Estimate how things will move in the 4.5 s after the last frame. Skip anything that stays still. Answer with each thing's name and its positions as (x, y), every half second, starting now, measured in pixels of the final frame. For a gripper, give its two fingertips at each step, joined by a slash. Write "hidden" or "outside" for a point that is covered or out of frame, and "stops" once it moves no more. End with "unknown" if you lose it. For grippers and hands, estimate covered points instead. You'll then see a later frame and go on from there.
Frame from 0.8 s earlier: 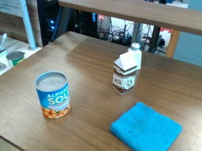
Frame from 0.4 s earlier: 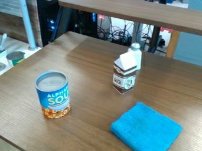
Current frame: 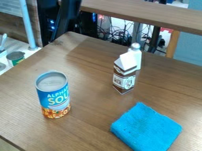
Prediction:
alphabet soup can: (53, 95) (53, 95) (53, 95) (53, 94) (56, 87) (59, 80) (62, 70) (61, 62) (62, 59) (63, 57)
black robot gripper: (50, 1)/(71, 19) (51, 57)/(71, 76) (51, 113)/(70, 133) (38, 114)/(57, 129) (34, 99)/(53, 110) (36, 88)/(56, 96) (39, 75)/(59, 82) (39, 66)/(57, 73) (29, 57)/(48, 64) (20, 47)/(39, 54)

